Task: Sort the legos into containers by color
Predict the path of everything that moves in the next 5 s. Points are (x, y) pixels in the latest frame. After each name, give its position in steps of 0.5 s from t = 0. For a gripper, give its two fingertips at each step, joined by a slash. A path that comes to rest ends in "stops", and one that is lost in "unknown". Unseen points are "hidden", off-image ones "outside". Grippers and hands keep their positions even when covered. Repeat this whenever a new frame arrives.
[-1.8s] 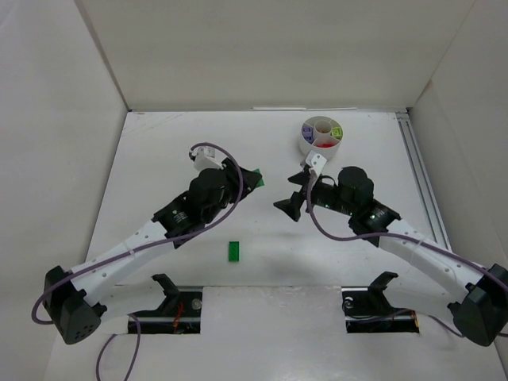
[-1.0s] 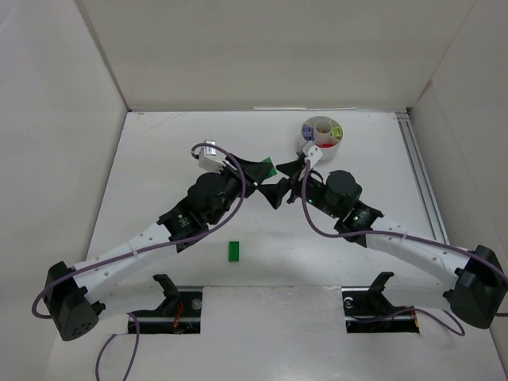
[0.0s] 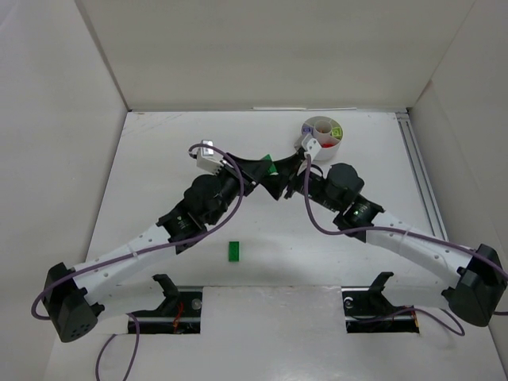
green lego brick: (269, 165) (272, 160) (287, 141) (312, 109) hidden hidden hidden hidden hidden hidden hidden
robot's left gripper: (265, 165)/(269, 161) (263, 167)/(272, 160) (240, 167)/(259, 153) (211, 165)/(234, 152) (209, 175)/(232, 164) (211, 182)/(234, 171) (214, 194)/(239, 186) (225, 239)/(250, 235) (223, 250)/(243, 244) (234, 248)/(242, 245) (254, 193)/(261, 189)
robot's right gripper: (255, 175)/(265, 164) (258, 170)/(263, 164) (292, 146)/(298, 143) (307, 115)/(313, 113) (307, 116)/(313, 114) (309, 117)/(318, 113) (311, 120)/(321, 115) (317, 136)/(329, 131) (326, 153)/(340, 148) (331, 168)/(345, 162) (307, 193)/(320, 181)

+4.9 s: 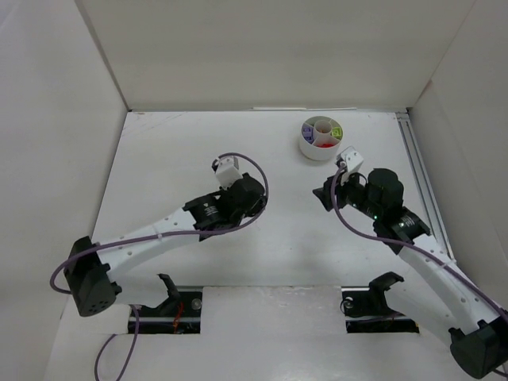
green lego brick: hidden (260, 177) (261, 174) (266, 165) (293, 135) (313, 106) (316, 102) (315, 108) (311, 118) (308, 122) (308, 122)
robot's left gripper: (253, 200)/(261, 197) (254, 177)/(260, 172) (258, 173)/(263, 169) (252, 177)/(268, 165) (221, 166)/(243, 150) (188, 157)/(209, 140) (187, 158)/(208, 143) (190, 158)/(211, 143) (192, 159)/(213, 144) (194, 159)/(215, 144) (188, 155)/(209, 139)
robot's right gripper: (312, 190)/(326, 178) (269, 203)/(278, 187) (257, 185)/(264, 174) (259, 176)/(261, 173) (298, 140)/(301, 138) (314, 106)/(316, 103) (320, 107)/(322, 104) (318, 113)/(319, 110) (316, 118)/(320, 110) (316, 116)/(321, 105) (354, 96)/(379, 86)

